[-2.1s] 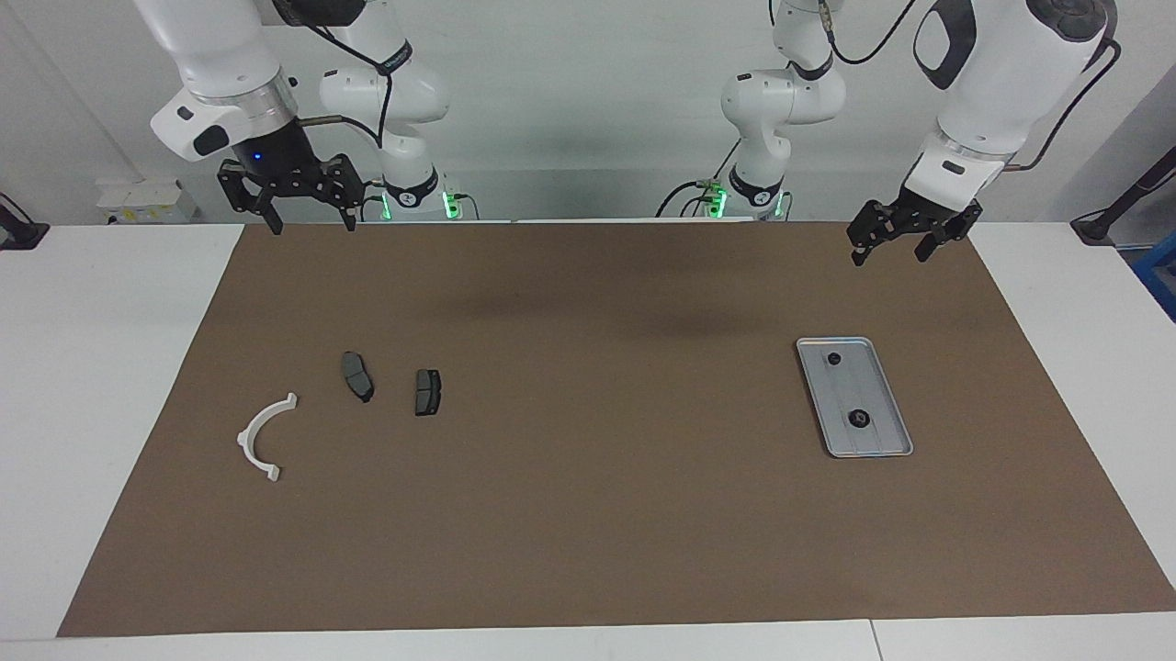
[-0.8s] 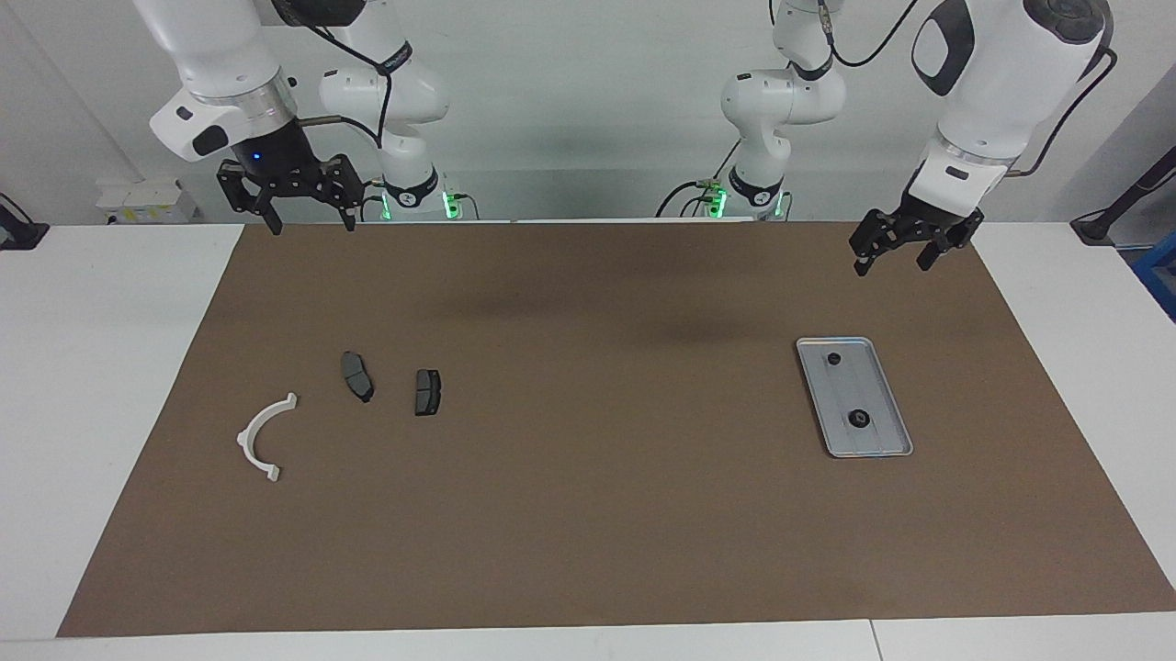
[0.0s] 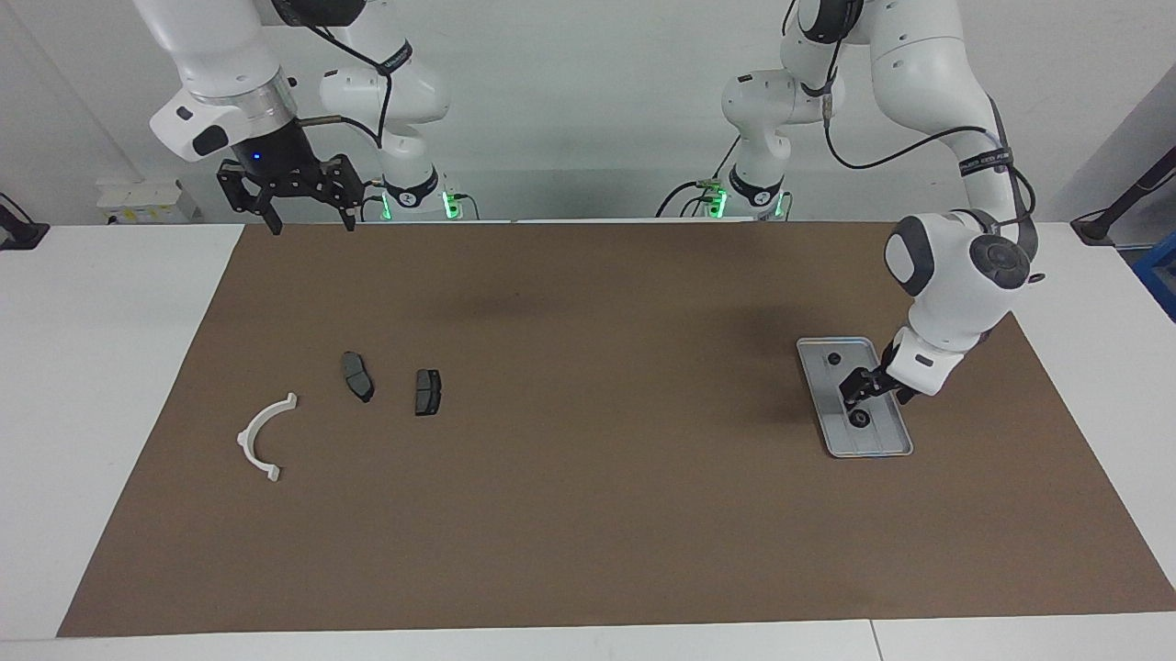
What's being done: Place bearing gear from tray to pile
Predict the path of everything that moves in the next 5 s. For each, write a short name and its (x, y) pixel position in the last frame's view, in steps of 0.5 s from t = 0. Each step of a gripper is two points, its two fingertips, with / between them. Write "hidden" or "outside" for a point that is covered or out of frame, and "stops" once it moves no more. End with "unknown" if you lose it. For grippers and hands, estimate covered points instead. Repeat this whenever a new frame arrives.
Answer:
large black bearing gear: (858, 419) (858, 419) (858, 419) (858, 419) (818, 413) (735, 405) (663, 404) stops
robot's left gripper: (853, 407)/(902, 399) (849, 413)/(890, 405) (850, 418)/(883, 412) (855, 420)/(874, 416) (839, 417)/(856, 412) (689, 403)/(706, 395) (656, 409)/(672, 402) (653, 409)/(670, 401) (671, 405)/(714, 386) (781, 351)/(828, 344) (819, 353)/(860, 349)
robot's right gripper: (281, 230)/(349, 227) (280, 230)/(348, 227) (280, 230)/(348, 227) (278, 230)/(346, 227) (278, 230)/(346, 227) (279, 230)/(347, 227) (341, 271)/(404, 269) (410, 306)/(469, 308) (452, 325)/(507, 328) (531, 343)/(582, 351) (606, 365)/(656, 378)

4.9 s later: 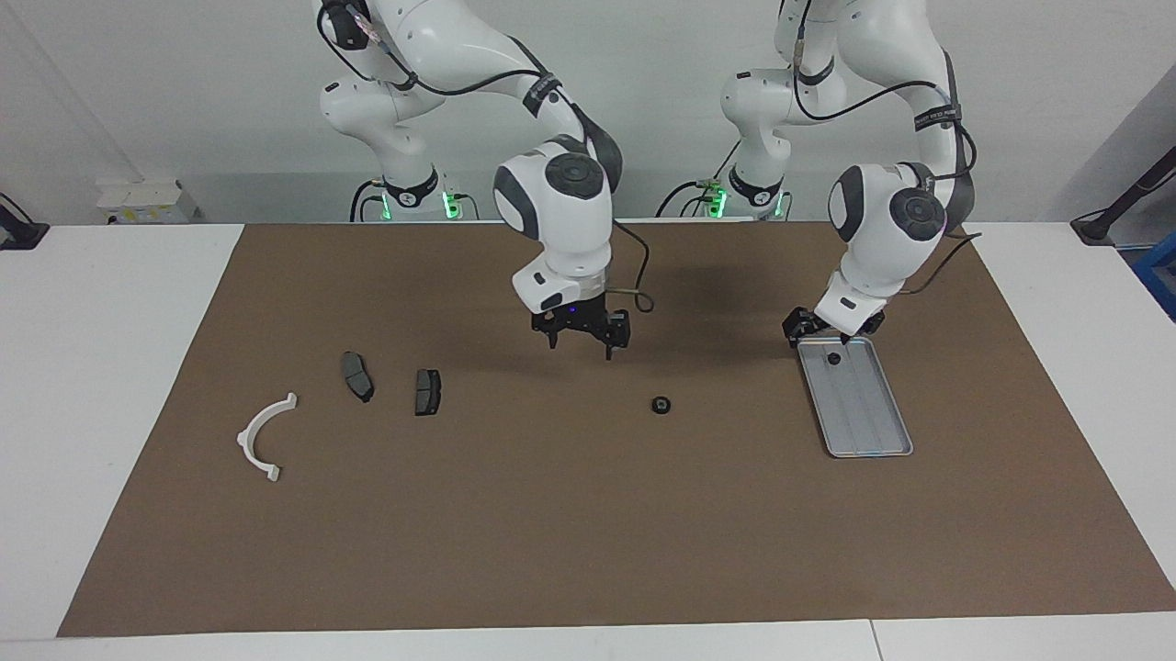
large black bearing gear: (661, 404) (661, 404) (661, 404) (661, 404) (661, 404) (648, 404) (456, 414) (358, 450) (355, 486) stops
small black bearing gear: (834, 358) (834, 358) (834, 358) (834, 358) (840, 358) (852, 353) (768, 350) (686, 374) (654, 410) stops
robot's left gripper: (816, 351)/(858, 348) (825, 357)/(859, 352) (821, 360)/(853, 355) (826, 361)/(844, 358) (833, 362)/(844, 360) (853, 351)/(865, 349) (788, 349)/(799, 345) (651, 376)/(663, 372) (656, 417)/(667, 412) (651, 418)/(674, 407) (759, 381)/(806, 361)
robot's right gripper: (597, 360)/(647, 373) (630, 385)/(678, 398) (633, 394)/(680, 408) (638, 399)/(677, 410) (652, 404)/(670, 409) (621, 402)/(639, 408) (428, 390)/(452, 388) (344, 461)/(366, 457) (342, 489)/(364, 485) (338, 490)/(364, 485) (337, 468)/(395, 456)

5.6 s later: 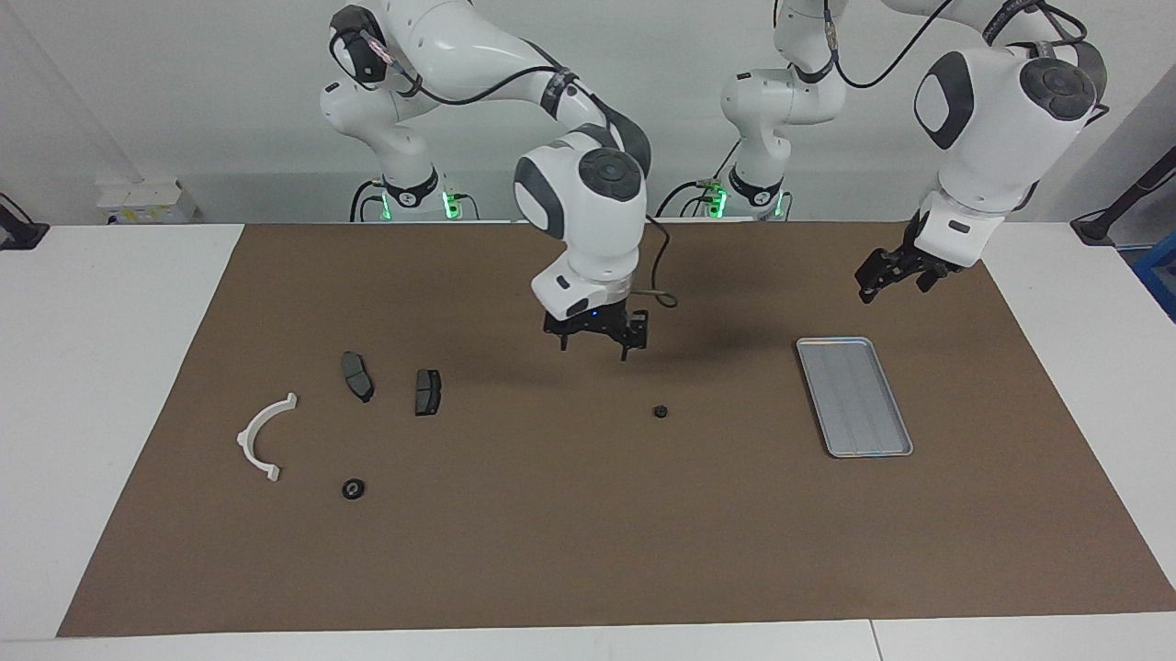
small black bearing gear: (660, 411) (660, 411) (660, 411) (659, 411) (640, 412) (539, 429) (450, 464) (424, 488) stops
robot's left gripper: (868, 299)/(922, 287) (875, 297)/(927, 284) (878, 279)/(932, 267) (872, 279)/(927, 270) (878, 266)/(934, 257) stops
robot's right gripper: (567, 347)/(621, 357) (627, 372)/(676, 385) (627, 400)/(674, 414) (634, 402)/(674, 413) (649, 408)/(661, 412) (518, 424)/(533, 425) (415, 479)/(430, 478) (417, 484)/(431, 482) (397, 480)/(435, 476) (356, 471)/(415, 468) (327, 447)/(389, 444)

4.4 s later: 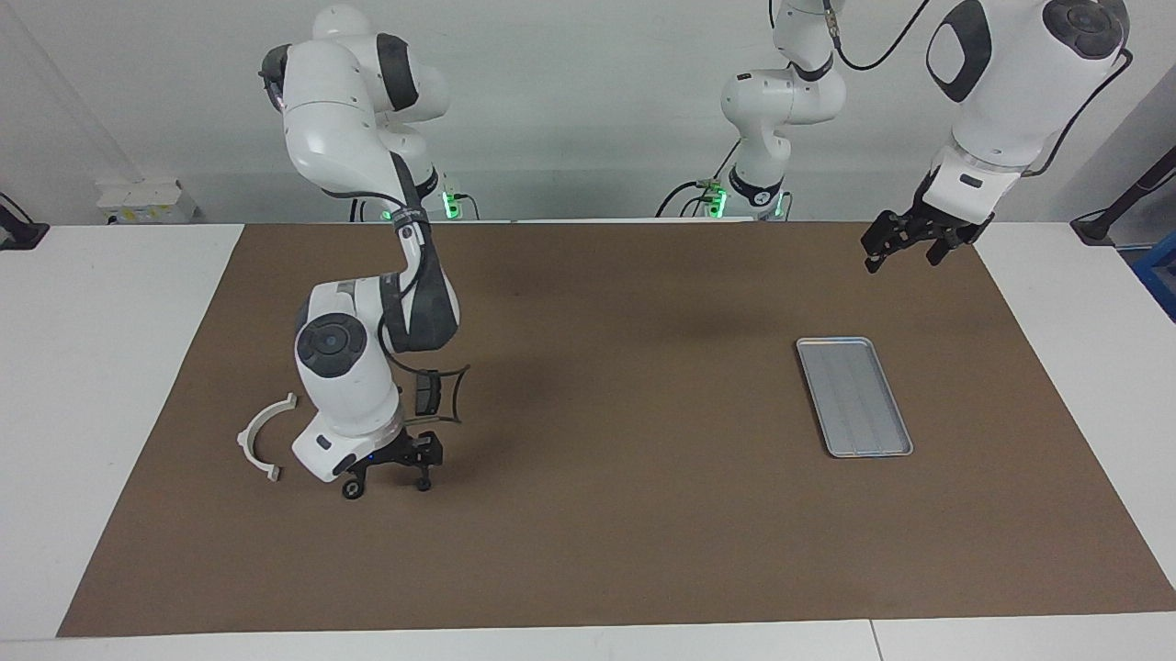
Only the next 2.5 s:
robot's right gripper: (362, 475)/(421, 471) (338, 457)/(399, 454) (289, 368)/(355, 365) (278, 234)/(347, 231) (283, 215)/(350, 212) (284, 216)/(351, 214)

